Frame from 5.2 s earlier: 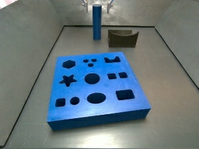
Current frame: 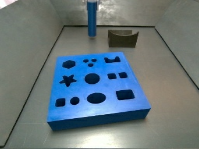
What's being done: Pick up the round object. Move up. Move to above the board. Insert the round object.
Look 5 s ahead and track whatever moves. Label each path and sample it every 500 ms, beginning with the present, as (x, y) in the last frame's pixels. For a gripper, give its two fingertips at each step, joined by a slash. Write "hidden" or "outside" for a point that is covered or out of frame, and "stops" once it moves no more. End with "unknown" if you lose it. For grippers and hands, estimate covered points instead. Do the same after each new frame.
blue cylinder peg: (92, 19) (91, 7) (90, 2) (90, 1) hidden (90, 2) (94, 4) (98, 7) (103, 12) (103, 24) (95, 40)
gripper: (97, 10)/(89, 10) outside outside outside outside outside outside outside outside (113, 8)/(94, 7) (106, 29)/(89, 29)

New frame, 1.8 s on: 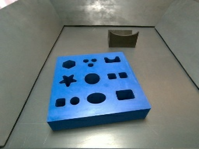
blue cylinder peg: hidden (88, 1) (92, 3) (96, 6) (101, 10) (106, 17) (97, 35) (92, 47) (89, 54) (88, 54) (87, 58)
gripper: outside outside outside outside outside outside (109, 21)/(91, 20) (101, 37)/(85, 35) (99, 45)/(84, 43) (99, 42)/(83, 42) (95, 45)/(80, 45)

